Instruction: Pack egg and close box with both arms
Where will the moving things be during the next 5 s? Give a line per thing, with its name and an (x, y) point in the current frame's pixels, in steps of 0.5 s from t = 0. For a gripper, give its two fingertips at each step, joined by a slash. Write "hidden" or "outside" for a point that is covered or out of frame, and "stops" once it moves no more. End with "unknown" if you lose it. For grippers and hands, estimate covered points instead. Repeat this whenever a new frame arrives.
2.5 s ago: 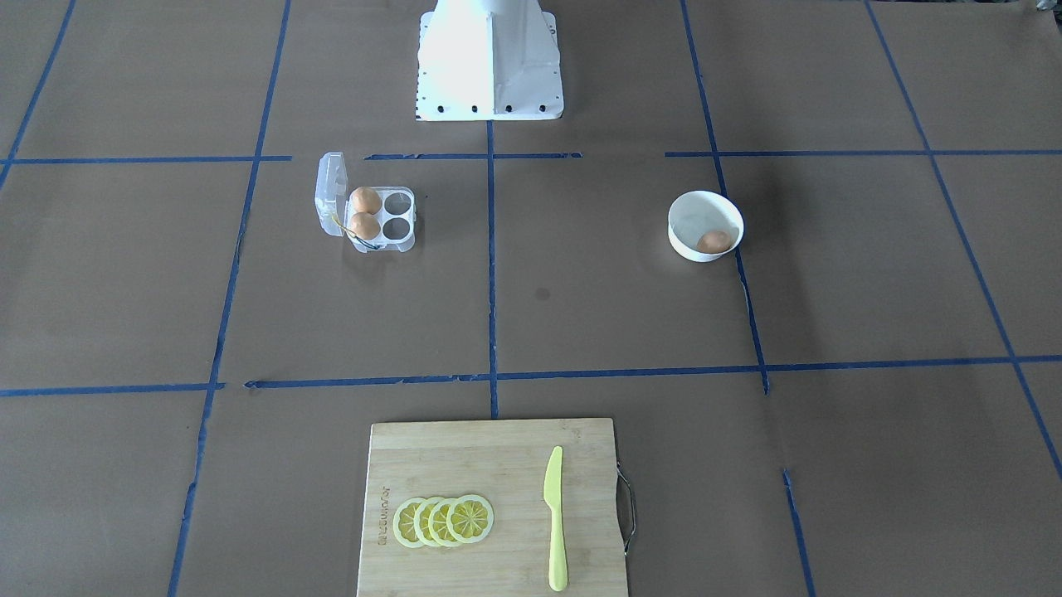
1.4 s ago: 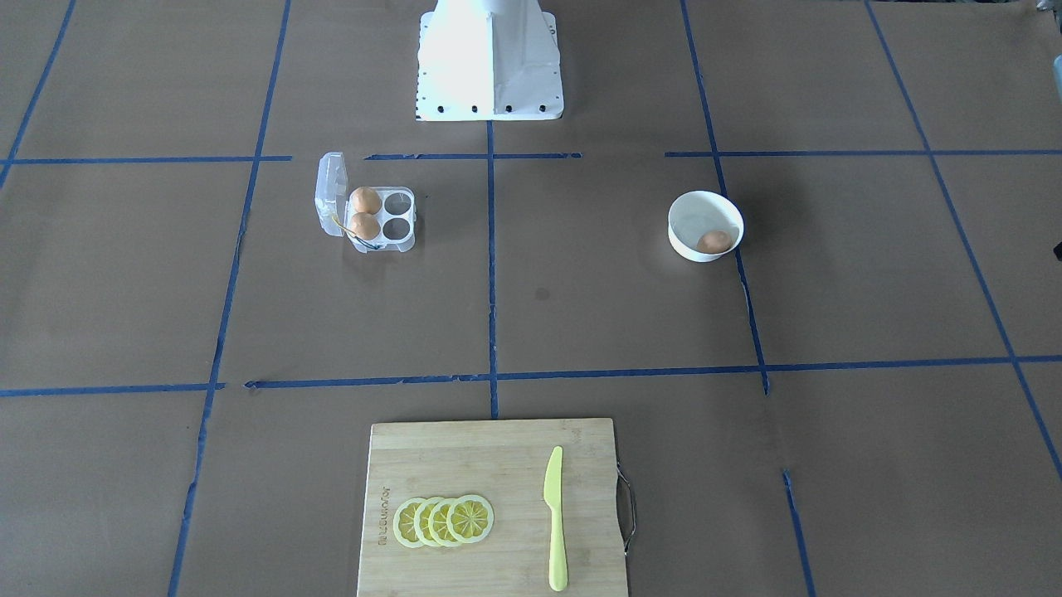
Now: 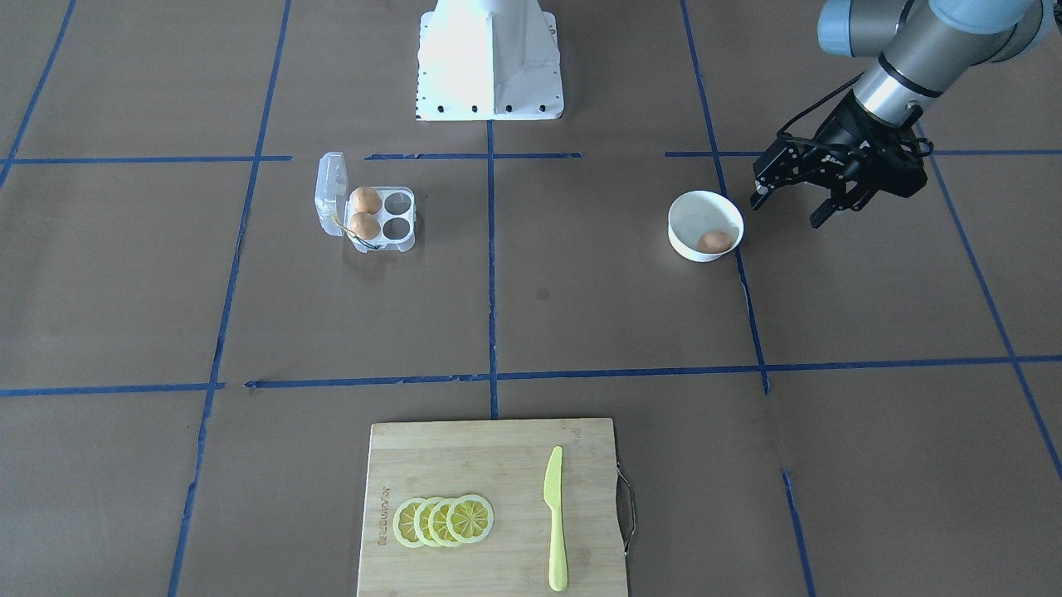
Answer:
robot's left gripper: (809, 225)/(753, 208) (753, 205)/(701, 204) (724, 214)/(677, 218) (725, 220)/(680, 223) (734, 226)/(691, 228) (731, 230)/(689, 233) (731, 233)/(689, 236) (725, 241)/(684, 244) stops

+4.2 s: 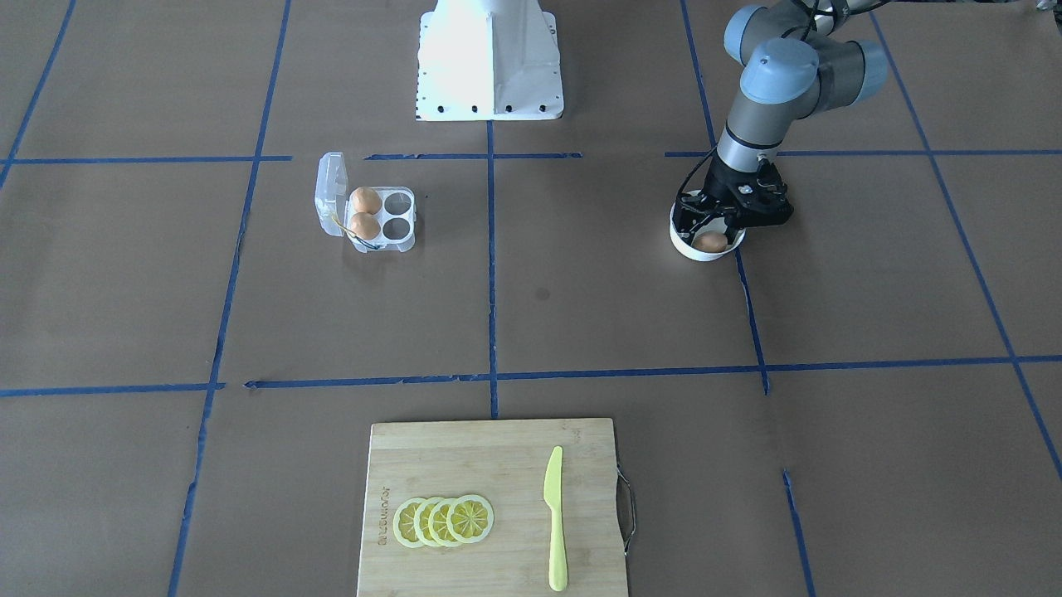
brown egg: (712, 242) (713, 242) (715, 242) (715, 225) (706, 205) (650, 192) (539, 190) (441, 190) (408, 195) (385, 200) (391, 203)
robot's left gripper: (725, 242)/(686, 245) (723, 243)/(688, 246) (726, 242)/(692, 244) (729, 229)/(695, 231) (730, 202)/(694, 204) (668, 194)/(630, 190) (537, 201)/(501, 191) (451, 195)/(417, 183) (409, 201)/(375, 189) (398, 203)/(364, 191) (401, 205)/(366, 193)

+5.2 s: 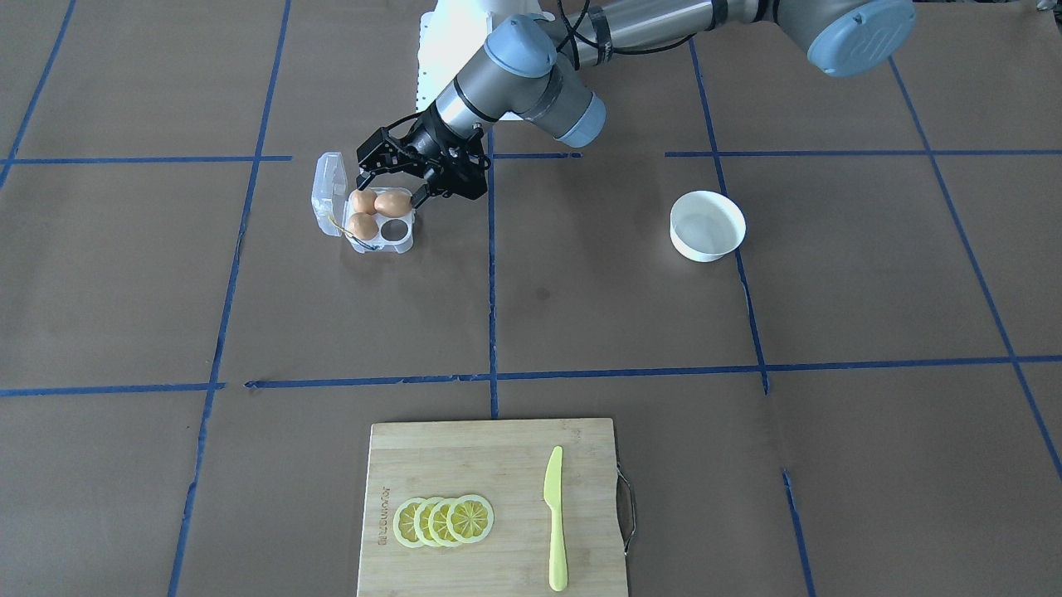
robot's left gripper: (411, 204)/(361, 186) (409, 207)/(358, 186) (454, 214)/(399, 192) (544, 231)/(484, 213) (612, 261)/(546, 243) (650, 280)/(583, 261) (675, 288)/(608, 269) (707, 295)/(639, 275) (749, 298)/(683, 279) (876, 311)/(806, 293) (1039, 310)/(959, 294)
robot's right gripper: outside outside outside (78, 273)/(31, 280) (204, 224)/(190, 227) (257, 205)/(257, 205) (316, 195)/(316, 195) (416, 188)/(416, 188) (473, 175)/(465, 178) (446, 199)/(395, 211) (286, 250)/(210, 262)

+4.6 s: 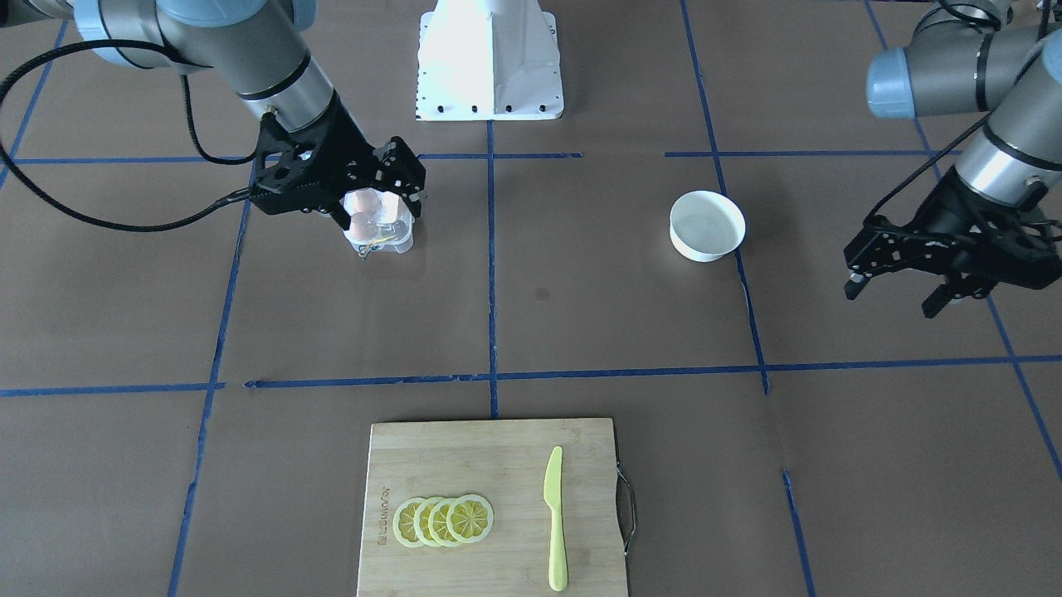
robot's left gripper: (925, 313)/(853, 295) outside/(993, 291) outside outside outside outside outside stops
robot's right gripper: (413, 216)/(349, 227) (220, 255)/(140, 270) outside outside outside outside outside outside outside outside outside

